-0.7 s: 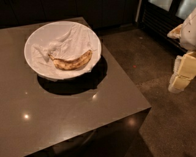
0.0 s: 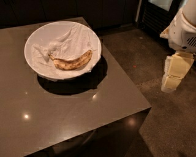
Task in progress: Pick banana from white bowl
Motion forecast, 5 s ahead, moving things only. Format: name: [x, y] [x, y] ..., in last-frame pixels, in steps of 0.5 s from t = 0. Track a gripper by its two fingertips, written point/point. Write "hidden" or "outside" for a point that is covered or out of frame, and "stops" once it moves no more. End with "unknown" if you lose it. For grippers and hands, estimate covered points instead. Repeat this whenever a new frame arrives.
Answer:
robot gripper: [167, 91]/[168, 65] [158, 88]/[157, 63] [146, 83]/[145, 59] [133, 77]/[131, 54] [119, 72]/[118, 49] [113, 68]/[112, 46] [107, 64]/[106, 42] [102, 62]/[100, 42] [96, 60]/[94, 42] [91, 59]/[88, 43] [85, 61]/[81, 45]

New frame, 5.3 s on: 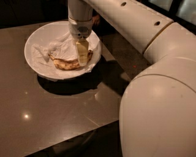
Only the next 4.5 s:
brown-spotted banana: [73, 63] [73, 63] [73, 63] [73, 64] [73, 64] [71, 63] [68, 62] [66, 63] [66, 66] [66, 70]
robot gripper: [83, 65]/[79, 49] [80, 70]/[77, 54] [78, 73]/[76, 57] [78, 71]/[77, 61] [78, 71]/[77, 61] [78, 69]/[76, 59] [77, 68]/[75, 58] [76, 68]/[74, 58] [76, 72]/[75, 61] [77, 77]/[75, 65]

